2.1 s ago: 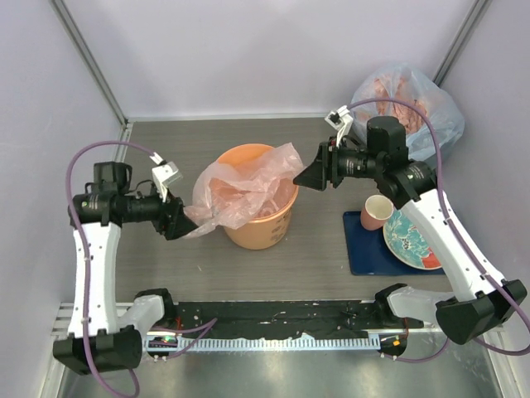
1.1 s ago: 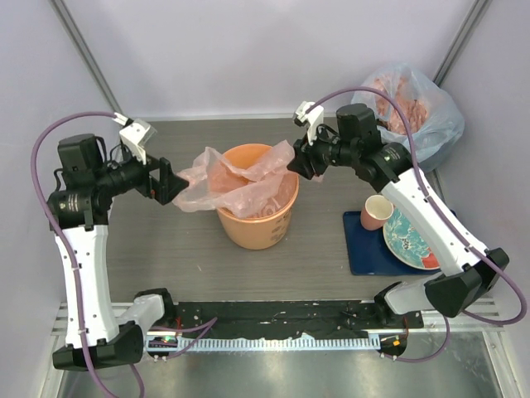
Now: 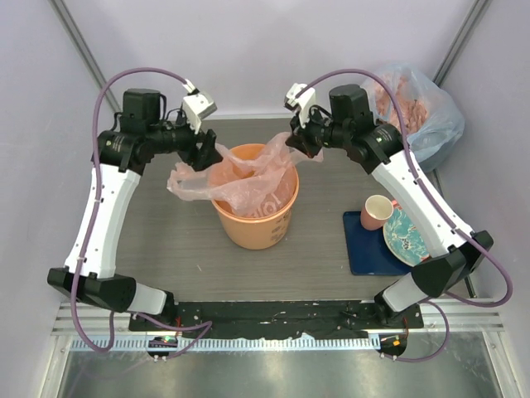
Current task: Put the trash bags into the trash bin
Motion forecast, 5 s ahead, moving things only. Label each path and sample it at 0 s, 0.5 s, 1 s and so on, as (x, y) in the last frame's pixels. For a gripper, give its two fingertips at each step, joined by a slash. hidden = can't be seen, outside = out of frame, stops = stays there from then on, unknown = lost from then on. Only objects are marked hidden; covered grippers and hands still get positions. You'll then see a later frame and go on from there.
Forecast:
pink plastic trash bag: (245, 178) (248, 170) (249, 179) (250, 185) (250, 184) (253, 185) (257, 190) stops
robot's left gripper: (209, 139)/(223, 157) (211, 147)/(211, 147) (216, 169)/(217, 169) (190, 157)/(207, 159) (209, 155)/(222, 174) (226, 199)/(227, 201) (231, 244)/(231, 246) (237, 236)/(237, 237) (187, 170)/(203, 184) (200, 189)/(207, 186) (212, 198)/(212, 198)
robot's right gripper: (287, 142)/(287, 142) (287, 132)/(287, 132) (295, 151)/(295, 151) (311, 158)/(320, 155) (316, 160)/(326, 162) (321, 169)/(321, 169) (329, 197)/(330, 197) (317, 199)/(318, 199) (318, 197)/(318, 197) (315, 195)/(315, 195) (312, 200)/(312, 200)

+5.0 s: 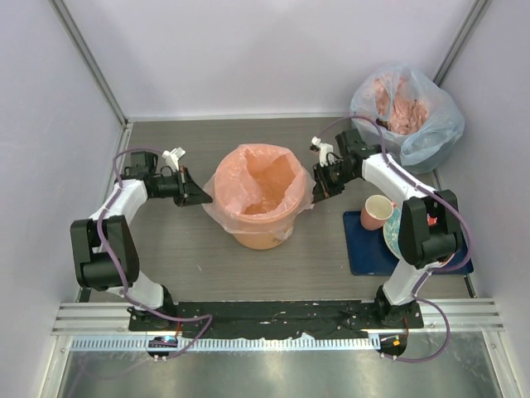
robot's left gripper: (211, 199)/(212, 199) (203, 217)/(203, 217) (191, 223)/(191, 223) (166, 212)/(186, 203) (164, 190)/(183, 181) (165, 180)/(182, 170) (161, 183)/(178, 172) (156, 182)/(173, 170) (150, 167)/(168, 157) (159, 148)/(177, 146) (243, 166)/(256, 185)
robot's right gripper: (312, 202)/(312, 201) (314, 214)/(315, 214) (317, 215)/(318, 215) (325, 206)/(345, 195) (287, 152)/(295, 140) (253, 188)/(254, 187) (271, 216)/(271, 216) (272, 221)/(272, 221) (271, 224)/(271, 224) (248, 191)/(248, 190) (310, 114)/(317, 112)

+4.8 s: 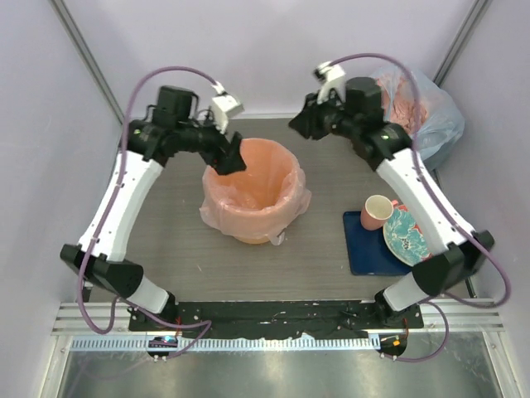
pink plastic trash bag: (253, 190) (253, 190) (255, 188) (251, 186) (247, 185) (245, 182) (243, 183) (243, 183) (243, 184) (242, 184) (249, 187)
robot's left gripper: (231, 148)/(245, 166) (235, 189)/(246, 208) (227, 208)/(236, 226) (224, 217)/(232, 236) (224, 217)/(232, 236) (223, 210)/(232, 229) (229, 183)/(241, 206) (179, 124)/(208, 137) (166, 141)/(196, 141) (163, 144)/(194, 142) (158, 151)/(188, 147)
robot's right gripper: (287, 126)/(292, 124) (322, 124)/(333, 123) (323, 125)/(342, 124) (323, 124)/(343, 124) (323, 125)/(344, 124) (322, 126)/(342, 125) (315, 132)/(336, 129) (253, 150)/(271, 134) (258, 203)/(264, 196) (269, 225)/(275, 216) (279, 234)/(284, 223)

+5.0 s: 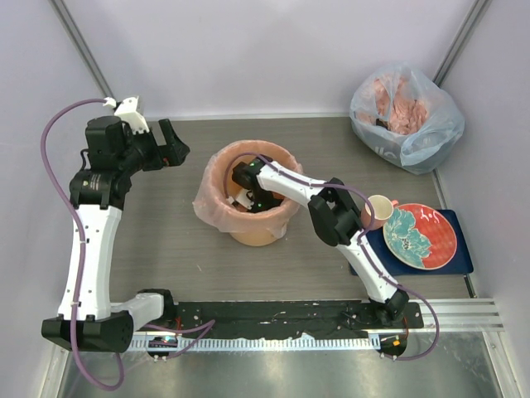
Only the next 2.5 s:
robot's left gripper: (158, 151)/(188, 147) (163, 153)/(192, 148) (169, 155)/(197, 150) (175, 136)/(202, 133) (168, 124)/(196, 123) (167, 172)/(196, 168)
robot's right gripper: (279, 234)/(284, 223) (276, 231)/(280, 223) (271, 223)/(275, 214) (250, 180)/(261, 162) (302, 123)/(330, 110) (332, 168)/(361, 164)

